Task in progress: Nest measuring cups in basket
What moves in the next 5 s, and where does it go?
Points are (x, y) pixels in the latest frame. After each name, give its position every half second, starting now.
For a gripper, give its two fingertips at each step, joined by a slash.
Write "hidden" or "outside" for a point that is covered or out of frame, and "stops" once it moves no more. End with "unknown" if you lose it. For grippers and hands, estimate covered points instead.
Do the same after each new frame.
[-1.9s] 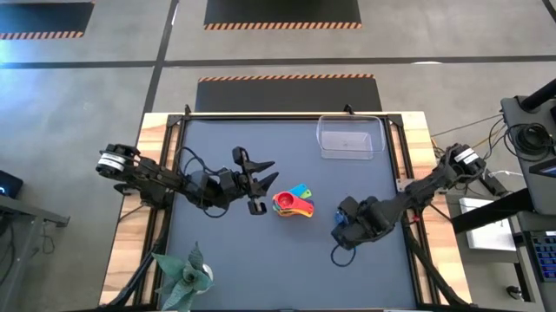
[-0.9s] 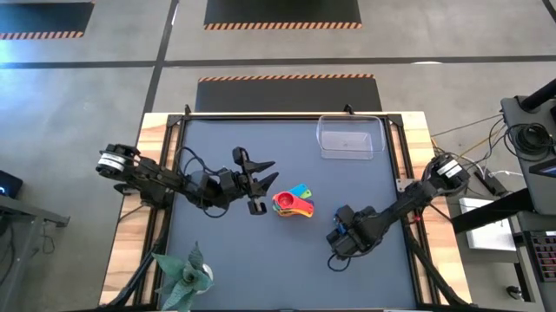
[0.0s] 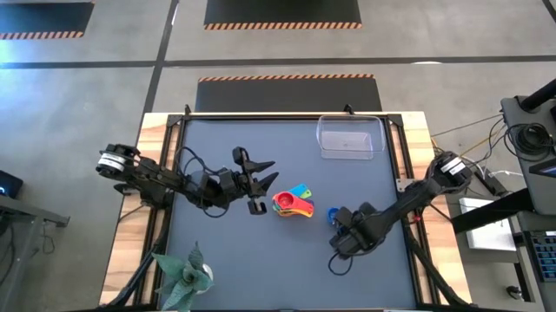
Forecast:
small blue measuring cup: (339, 218) (328, 205) (305, 194) (296, 196) (293, 199) stops
robot's left gripper: (275, 162)/(278, 171) (275, 162)/(278, 170) (275, 162)/(278, 170) (275, 161)/(278, 170) (275, 161)/(279, 170) (275, 161)/(279, 170) (277, 161)/(280, 170) (286, 148)/(288, 152) (298, 149)/(298, 150) (314, 146)/(314, 146) (304, 147)/(304, 147)
robot's right gripper: (343, 230)/(348, 225) (330, 212)/(334, 205) (309, 198)/(311, 189) (300, 203)/(301, 194) (300, 204)/(300, 195) (299, 206)/(300, 191) (300, 215)/(301, 202) (305, 231)/(306, 222) (305, 229)/(305, 227) (309, 230)/(309, 230) (310, 223)/(310, 223)

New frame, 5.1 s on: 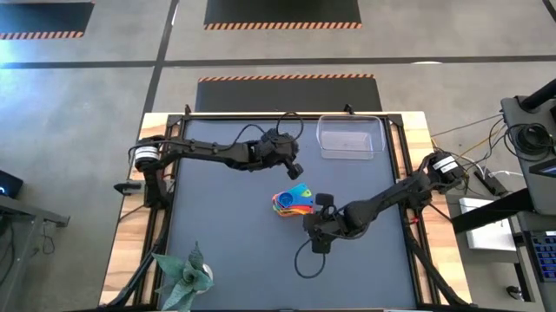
robot's left gripper: (299, 149)/(299, 149) (291, 168)/(291, 168) (297, 180)/(297, 180) (301, 192)/(301, 192) (303, 195)/(303, 195) (303, 193)/(303, 193) (301, 168)/(301, 168) (294, 151)/(294, 151) (285, 148)/(285, 148) (292, 153)/(292, 153) (292, 153)/(292, 153)
robot's right gripper: (308, 222)/(308, 222) (303, 223)/(303, 223) (304, 221)/(304, 221) (309, 213)/(309, 213) (307, 208)/(307, 208) (308, 210)/(308, 210) (319, 214)/(319, 214) (322, 209)/(322, 209) (318, 191)/(318, 190) (312, 191)/(313, 183) (305, 199)/(306, 183)

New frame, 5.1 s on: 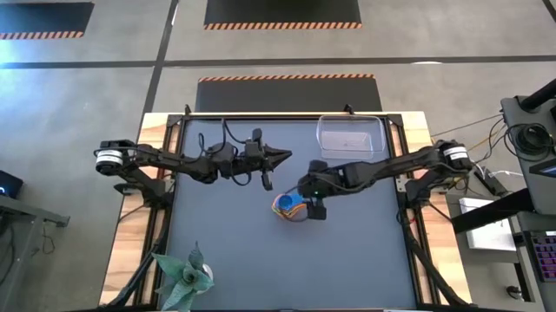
small blue measuring cup: (293, 200) (293, 200) (294, 198) (294, 196) (290, 197) (290, 197) (289, 197) (287, 196) (293, 189) (317, 155) (332, 135)
stack of colorful measuring cups: (290, 205) (290, 205) (290, 203) (289, 201) (287, 201) (286, 200) (286, 200) (284, 200) (290, 192) (312, 157) (327, 136)
robot's right gripper: (303, 200)/(304, 183) (298, 205)/(297, 186) (297, 210)/(296, 192) (297, 209)/(296, 191) (298, 209)/(298, 191) (299, 208)/(298, 192) (299, 204)/(299, 195) (298, 202)/(298, 196) (300, 200)/(299, 194) (324, 168)/(325, 162) (348, 139)/(351, 135)

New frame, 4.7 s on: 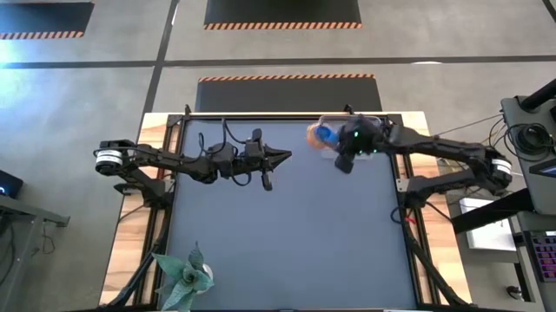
stack of colorful measuring cups: (324, 137) (329, 136) (334, 135) stops
robot's left gripper: (292, 153)/(292, 153) (292, 153)/(292, 153) (292, 154)/(292, 154) (292, 154)/(292, 154) (292, 154)/(292, 154) (281, 147)/(281, 147) (255, 144)/(255, 144) (239, 151)/(239, 151) (233, 162)/(233, 162) (235, 164)/(235, 164) (239, 163)/(239, 163)
robot's right gripper: (334, 148)/(336, 143) (351, 136)/(354, 131) (348, 137)/(350, 132) (348, 139)/(352, 130) (355, 128)/(360, 120) (397, 126)/(400, 122) (416, 141)/(418, 138) (385, 133)/(386, 130) (367, 135)/(369, 134) (365, 140)/(366, 139) (361, 144)/(363, 142)

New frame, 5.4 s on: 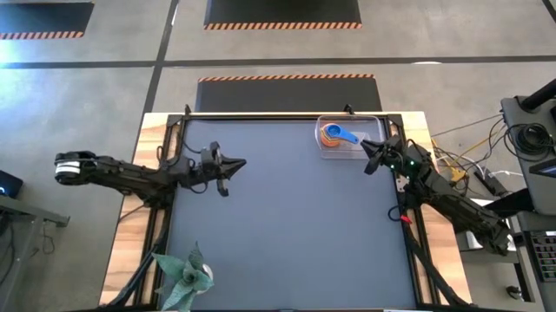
robot's left gripper: (246, 162)/(246, 162) (263, 152)/(263, 152) (232, 148)/(232, 148) (205, 162)/(205, 162) (215, 178)/(215, 178) (221, 186)/(221, 186) stops

